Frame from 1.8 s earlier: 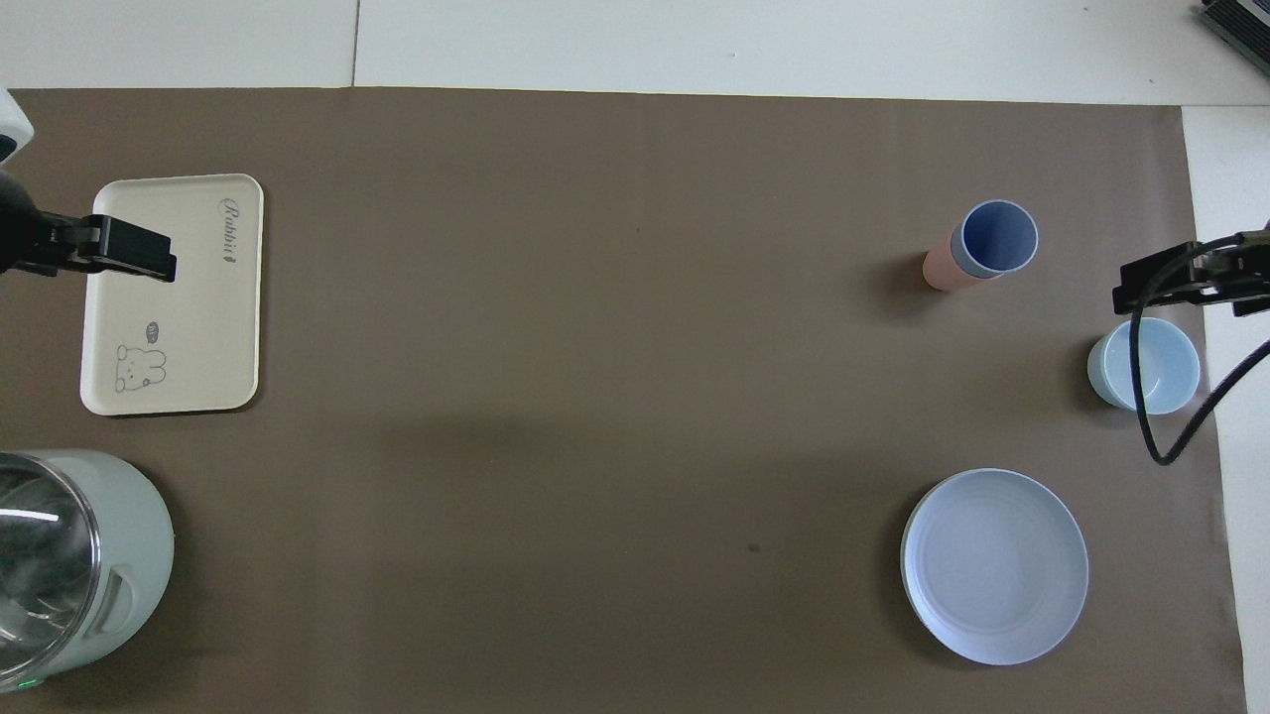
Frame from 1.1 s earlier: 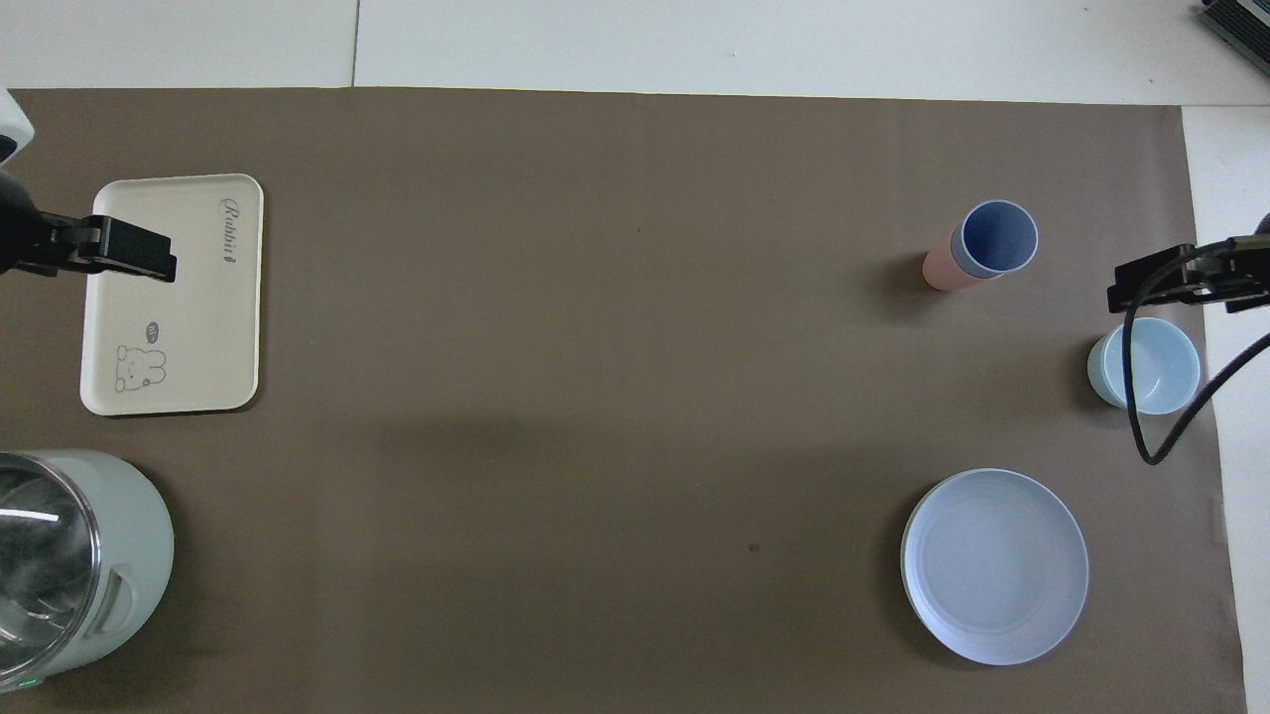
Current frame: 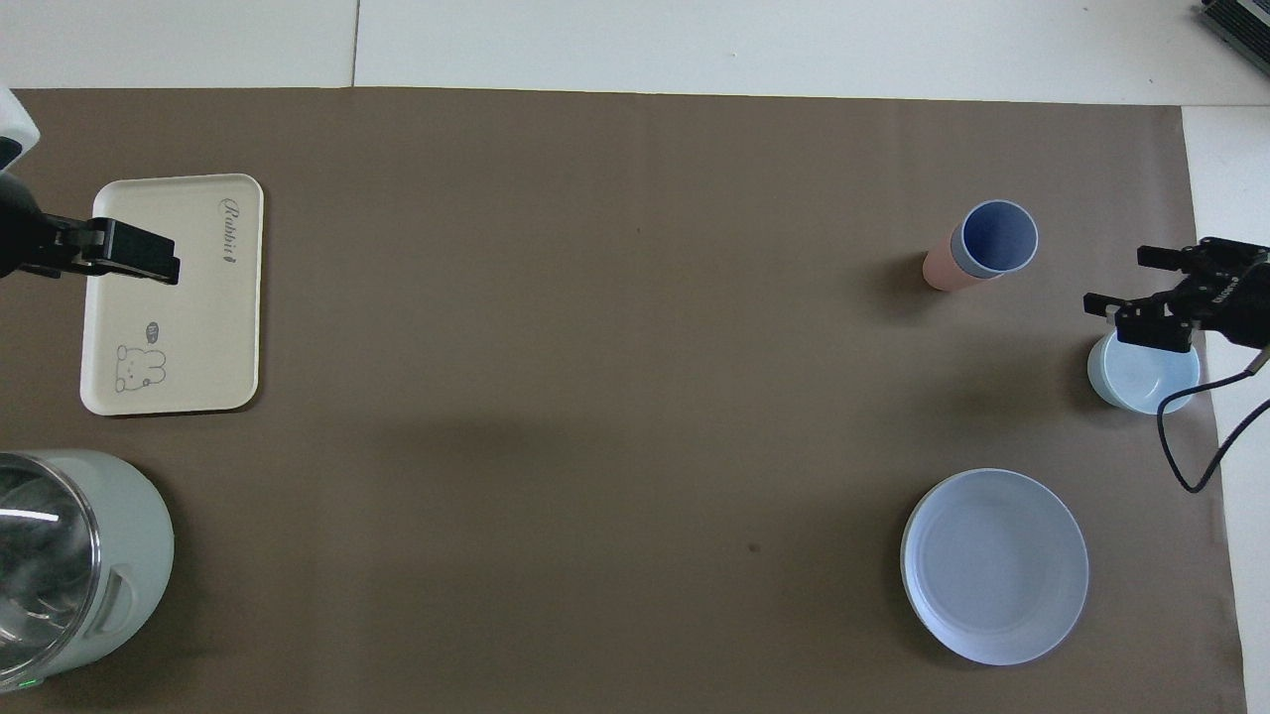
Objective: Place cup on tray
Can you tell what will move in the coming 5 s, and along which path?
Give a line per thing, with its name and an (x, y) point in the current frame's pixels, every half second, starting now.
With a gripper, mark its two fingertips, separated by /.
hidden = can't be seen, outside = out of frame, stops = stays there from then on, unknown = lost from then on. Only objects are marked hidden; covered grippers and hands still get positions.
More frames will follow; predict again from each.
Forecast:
blue cup: (984, 244) (984, 244) (984, 244) (984, 244) (984, 244) (984, 244) (990, 234) (1011, 199) (974, 202) (924, 211) (858, 236)
pink cup: (964, 254) (964, 254) (964, 254) (964, 254) (964, 254) (964, 254) (968, 246) (992, 221) (970, 224) (937, 234) (886, 260)
robot's left gripper: (169, 271)/(58, 265) (173, 274)/(62, 269) (173, 275)/(62, 269) (173, 275)/(62, 269) (173, 275)/(62, 269) (164, 276)/(53, 271) (168, 267)/(57, 262) (226, 279)/(129, 282) (414, 207)/(346, 258) (643, 175)/(589, 238) (748, 209)/(704, 256)
robot's right gripper: (1137, 253)/(1086, 298) (1074, 240)/(1029, 286) (1025, 247)/(984, 292) (1000, 239)/(958, 284) (996, 231)/(951, 275) (990, 229)/(945, 274) (991, 222)/(950, 262) (1015, 194)/(970, 233) (1025, 190)/(977, 239) (954, 202)/(906, 260) (890, 226)/(846, 289)

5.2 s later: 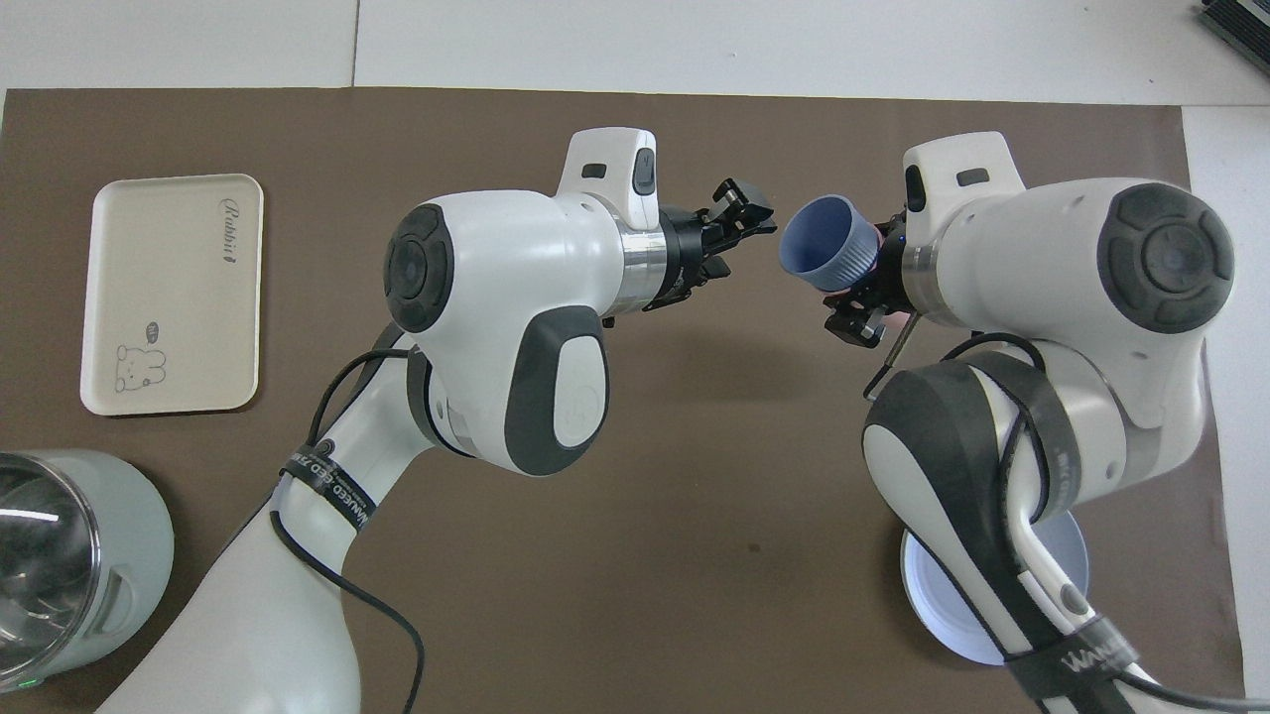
blue cup: (841, 250) (841, 254) (843, 252) (801, 212) (617, 126) (349, 106) (162, 179) (106, 235) (128, 242) stops
pink cup: (873, 272) (871, 276) (873, 273) (872, 270) (877, 262) (919, 221) (963, 179) (967, 179) (968, 211) (967, 230) (965, 244)
robot's left gripper: (768, 218)/(726, 260) (815, 255)/(773, 291) (806, 264)/(801, 268) (793, 244)/(788, 249) (571, 131)/(568, 137) (288, 101)/(284, 105) (113, 179)/(107, 180) (62, 241)/(57, 242) (93, 248)/(74, 253) (94, 207)/(34, 219) (175, 202)/(89, 206)
robot's right gripper: (879, 234)/(836, 298) (871, 237)/(830, 302) (876, 234)/(835, 300) (881, 229)/(839, 295) (880, 232)/(839, 297) (934, 182)/(879, 239) (1004, 142)/(949, 183) (994, 164)/(944, 196) (992, 197)/(943, 230) (973, 218)/(927, 252) (987, 223)/(933, 263)

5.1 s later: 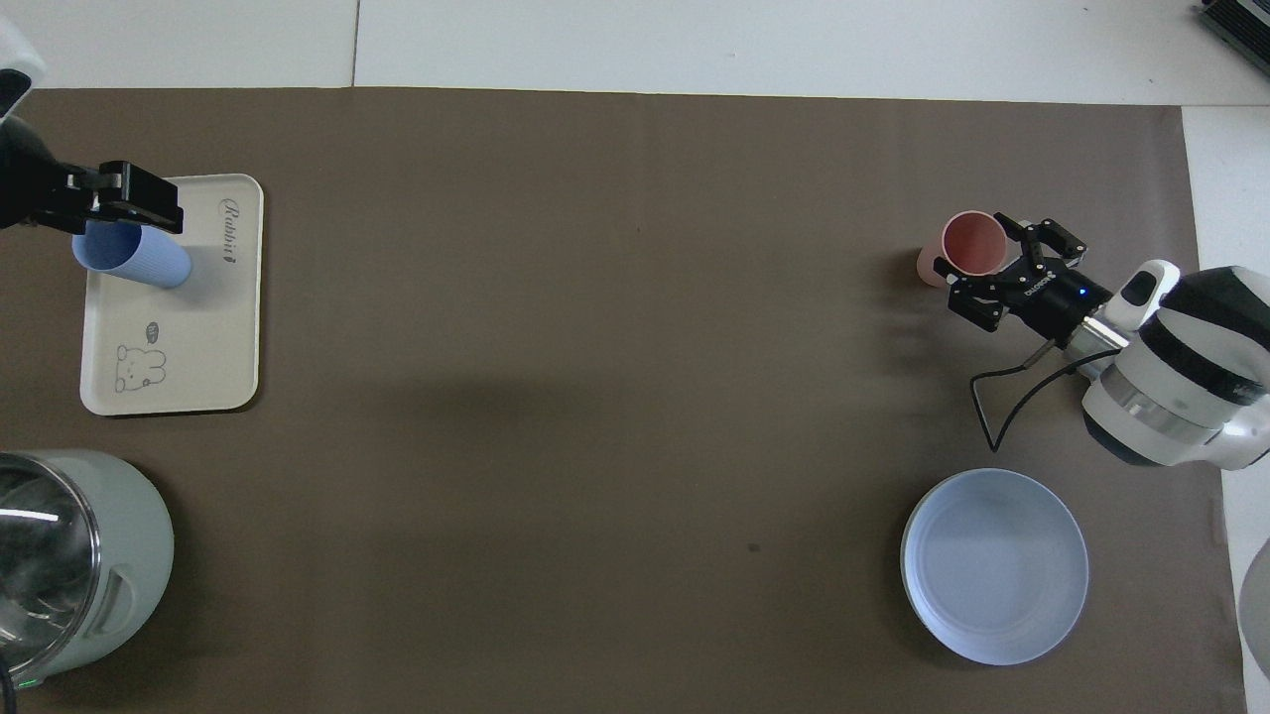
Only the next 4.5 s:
robot's left gripper: (174, 218)/(82, 219) (183, 325)/(87, 322) (189, 337)/(77, 331) (184, 337)/(72, 332) (171, 331)/(57, 326) (146, 326)/(31, 325) (143, 319)/(27, 317) (144, 338)/(29, 337) stops
robot's right gripper: (990, 219)/(935, 259) (1026, 198)/(962, 241) (1045, 189)/(980, 238) (1081, 202)/(1017, 261) (1153, 241)/(1069, 282) (1205, 318)/(1099, 322) (1242, 320)/(1130, 323) (1241, 314)/(1128, 318) (1216, 328)/(1107, 332) (1223, 329)/(1114, 332)

